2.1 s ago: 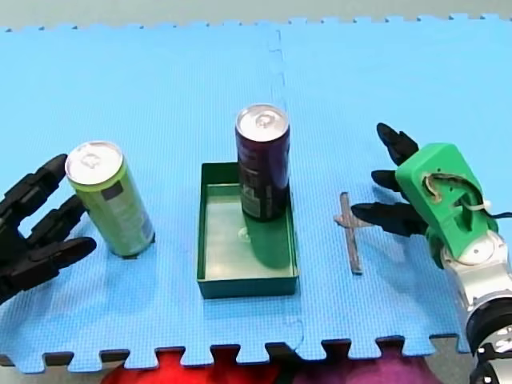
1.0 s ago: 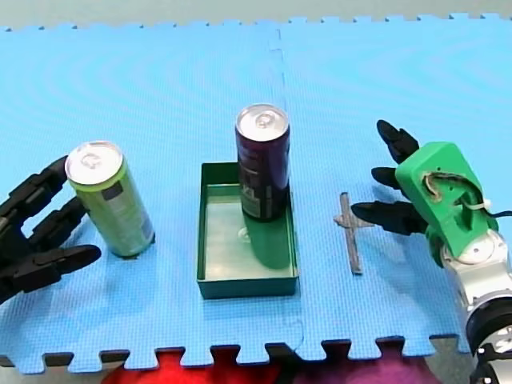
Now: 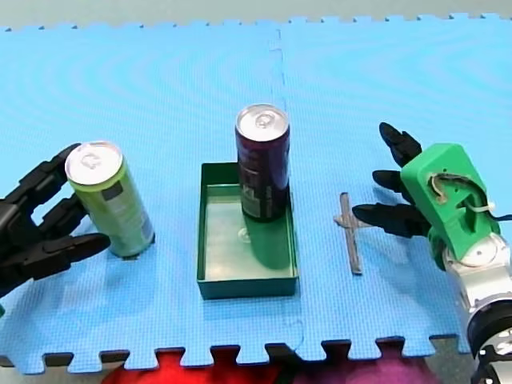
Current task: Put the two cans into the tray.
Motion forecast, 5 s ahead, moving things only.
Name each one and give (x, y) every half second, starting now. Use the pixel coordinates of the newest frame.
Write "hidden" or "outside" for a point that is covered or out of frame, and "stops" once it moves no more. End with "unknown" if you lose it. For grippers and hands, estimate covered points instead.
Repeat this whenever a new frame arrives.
robot's left hand: (90, 203) (93, 199) (96, 198) (100, 197) (105, 195) (108, 193) (113, 193) (117, 191) (119, 189) (122, 189) (135, 200)
robot's right hand: (358, 189) (360, 190) (361, 189) (362, 188) (362, 189) (363, 190) (365, 190) (366, 190) stops

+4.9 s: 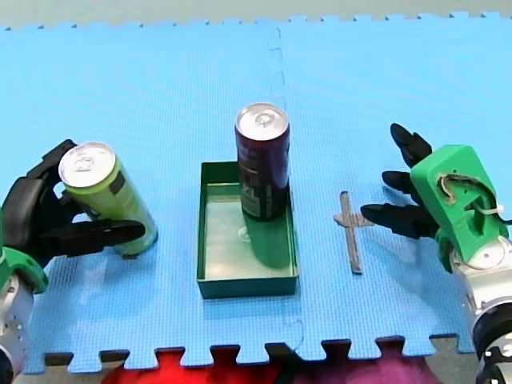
green drink can: (108, 198) (106, 196) (102, 188) (112, 162) (126, 152) (138, 145) (162, 150) (174, 163) (188, 172) (198, 180) (210, 188)
robot's left hand: (136, 204) (136, 201) (134, 191) (148, 167) (160, 163) (178, 162) (199, 169) (212, 183) (223, 189) (230, 191) (237, 199)

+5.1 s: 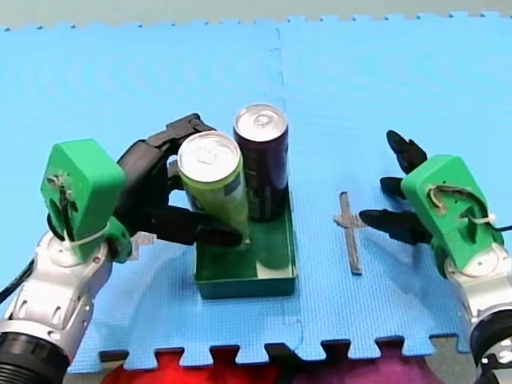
green drink can: (213, 190) (220, 197) (223, 206) (222, 208) (221, 202) (217, 198) (224, 202) (218, 210) (216, 213) (217, 214) (219, 221)
robot's left hand: (241, 204) (247, 217) (249, 227) (248, 224) (253, 213) (253, 204) (257, 214) (250, 224) (248, 226) (247, 225) (249, 233)

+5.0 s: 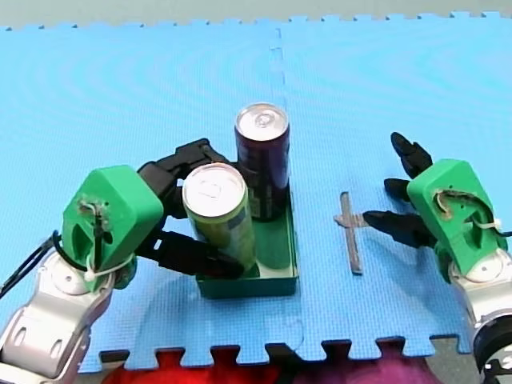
green drink can: (218, 220) (221, 232) (223, 239) (223, 241) (223, 240) (223, 235) (224, 236) (219, 235) stops
robot's left hand: (248, 231) (249, 246) (249, 250) (250, 251) (249, 249) (245, 245) (243, 239) (235, 232) (210, 247) (201, 249) (177, 243)

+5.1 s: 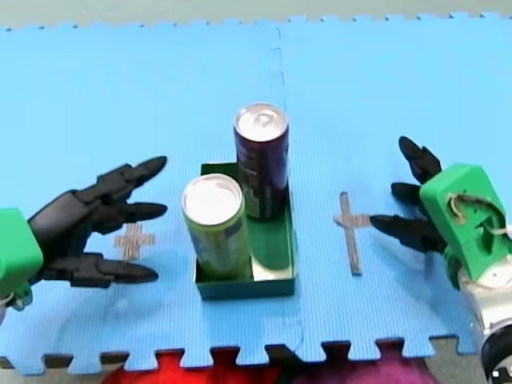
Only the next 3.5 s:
robot's left hand: (155, 236) (138, 235) (149, 232) (140, 223) (132, 226) (132, 235) (135, 241) (135, 242)
robot's right hand: (376, 202) (376, 202) (374, 202) (360, 193) (358, 186) (360, 199) (357, 214) (352, 218)

